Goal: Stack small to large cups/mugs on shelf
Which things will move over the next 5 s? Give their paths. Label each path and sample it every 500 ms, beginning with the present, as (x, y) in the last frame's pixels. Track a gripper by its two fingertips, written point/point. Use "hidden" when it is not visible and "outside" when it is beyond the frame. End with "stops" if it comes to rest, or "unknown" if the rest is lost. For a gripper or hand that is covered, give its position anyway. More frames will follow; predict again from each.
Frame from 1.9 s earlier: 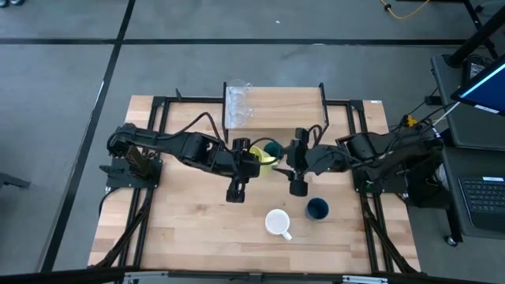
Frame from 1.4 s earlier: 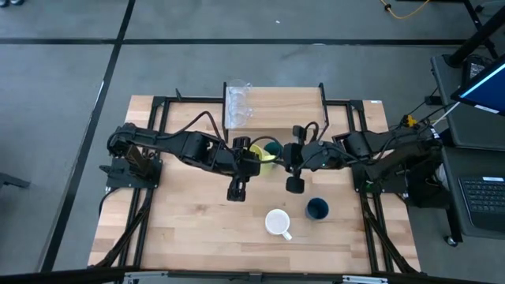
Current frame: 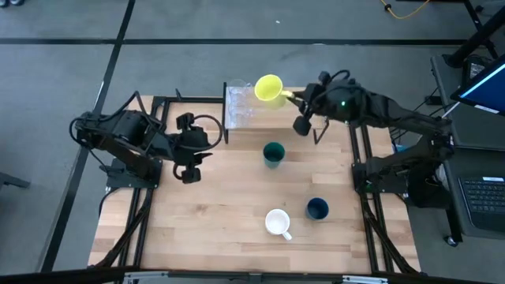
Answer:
robot's left gripper: (211, 146)/(212, 153) (211, 142)/(212, 150) (211, 140)/(213, 147) (211, 140)/(213, 147) (211, 140)/(213, 147) (211, 140)/(213, 147) (211, 140)/(213, 147) (211, 140)/(213, 147) (212, 141)/(214, 149) (215, 149)/(217, 156) (223, 169)/(224, 176)
robot's right gripper: (288, 97)/(289, 94) (291, 96)/(293, 94) (278, 97)/(280, 95) (279, 97)/(281, 95) (278, 97)/(279, 95) (280, 96)/(281, 94) (278, 99)/(282, 91) (282, 95)/(286, 86) (293, 143)/(290, 131) (293, 182)/(292, 171) (291, 215)/(290, 204)

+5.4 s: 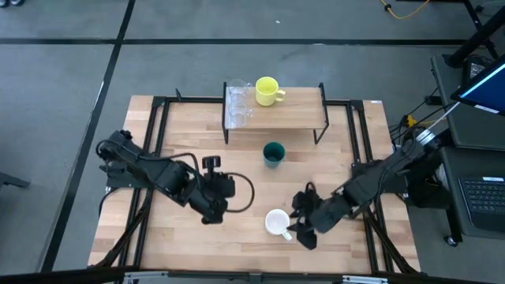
white mug: (278, 223) (278, 223) (278, 223) (278, 223) (278, 223) (278, 223) (277, 224) (274, 223) (271, 200) (264, 148) (276, 122)
robot's left gripper: (228, 185)/(229, 192) (233, 191)/(232, 198) (244, 209)/(242, 215) (234, 198)/(232, 204) (233, 194)/(231, 200) (233, 195)/(230, 201) (233, 195)/(231, 201) (233, 195)/(231, 201) (227, 201)/(224, 207) (225, 204)/(222, 210) (228, 197)/(225, 204)
robot's right gripper: (288, 229)/(290, 218) (290, 242)/(295, 232) (288, 240)/(293, 231) (285, 237)/(291, 229) (286, 235)/(293, 226) (284, 238)/(292, 229) (287, 237)/(291, 232) (286, 237)/(287, 235) (288, 210)/(290, 207) (281, 158)/(282, 155) (294, 127)/(295, 125)

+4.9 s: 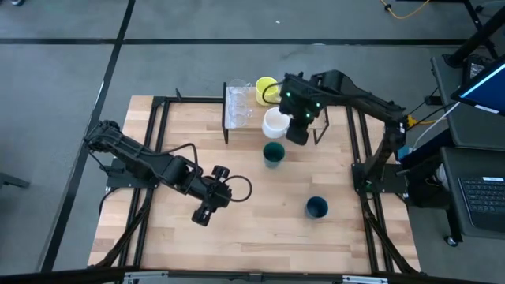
white mug: (276, 123) (274, 120) (272, 117) (270, 114) stops
robot's left gripper: (227, 199)/(224, 205) (230, 191)/(228, 198) (231, 189)/(229, 195) (231, 189)/(229, 195) (231, 189)/(229, 195) (231, 189)/(229, 195) (231, 189)/(229, 195) (230, 190)/(228, 196) (228, 196)/(226, 202) stops
robot's right gripper: (292, 130)/(292, 128) (294, 120)/(295, 117) (285, 120)/(286, 118) (284, 118)/(284, 115) (281, 114)/(282, 111) (279, 113)/(280, 110) (286, 112)/(288, 104) (294, 103)/(298, 97) (309, 136)/(313, 128) (326, 184)/(330, 176) (320, 198)/(324, 191)

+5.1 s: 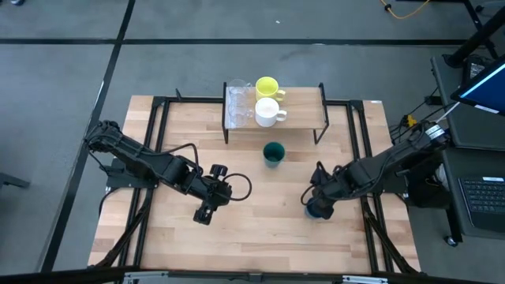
dark blue cup: (316, 207) (312, 197) (308, 186) (304, 175) (308, 127) (308, 109) (306, 111) (303, 112) stops
robot's right gripper: (320, 199)/(324, 192) (319, 203)/(323, 196) (317, 201)/(319, 198) (311, 167)/(311, 166) (322, 106)/(322, 106) (313, 102)/(313, 102) (313, 105)/(313, 105) (307, 105)/(308, 104) (307, 102)/(309, 100) (307, 100)/(312, 95) (306, 117)/(311, 109)

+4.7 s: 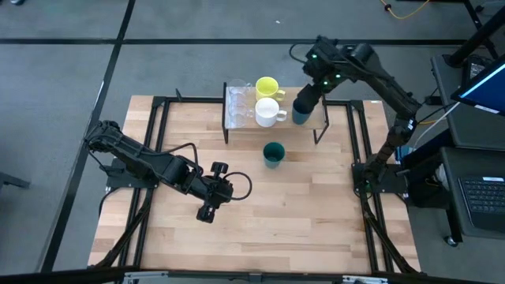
dark green cup: (273, 155) (273, 155) (273, 155) (273, 155) (273, 155) (273, 155) (281, 145) (288, 135) (309, 80) (314, 62) (310, 68)
robot's right gripper: (306, 97)/(312, 91) (300, 134)/(303, 125) (276, 163)/(277, 154) (273, 169)/(273, 160) (272, 168)/(272, 159) (274, 165)/(275, 157) (276, 167)/(277, 167) (286, 161)/(286, 160) (306, 88)/(307, 87) (311, 63)/(311, 63) (300, 77)/(300, 76)

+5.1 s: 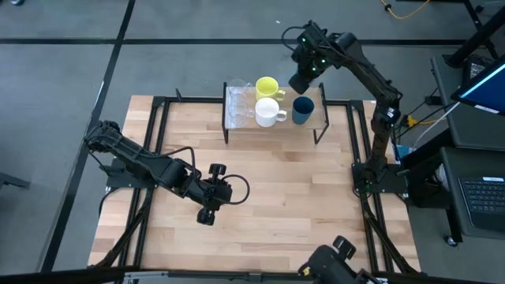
dark green cup: (309, 69) (306, 78) (304, 85) stops
robot's left gripper: (229, 194)/(227, 201) (229, 194)/(227, 201) (229, 194)/(227, 201) (229, 194)/(227, 201) (229, 194)/(227, 201) (229, 194)/(227, 201) (229, 192)/(228, 199) (211, 168)/(211, 175) (184, 148)/(183, 155) (190, 158)/(189, 165) (195, 164)/(193, 171)
robot's right gripper: (300, 78)/(300, 78) (297, 84)/(297, 84) (297, 87)/(297, 87) (296, 90)/(297, 89) (295, 91)/(298, 88) (295, 87)/(301, 82) (310, 84)/(317, 77) (339, 116)/(344, 109) (328, 143)/(327, 136) (318, 153)/(316, 146) (318, 153)/(317, 146)

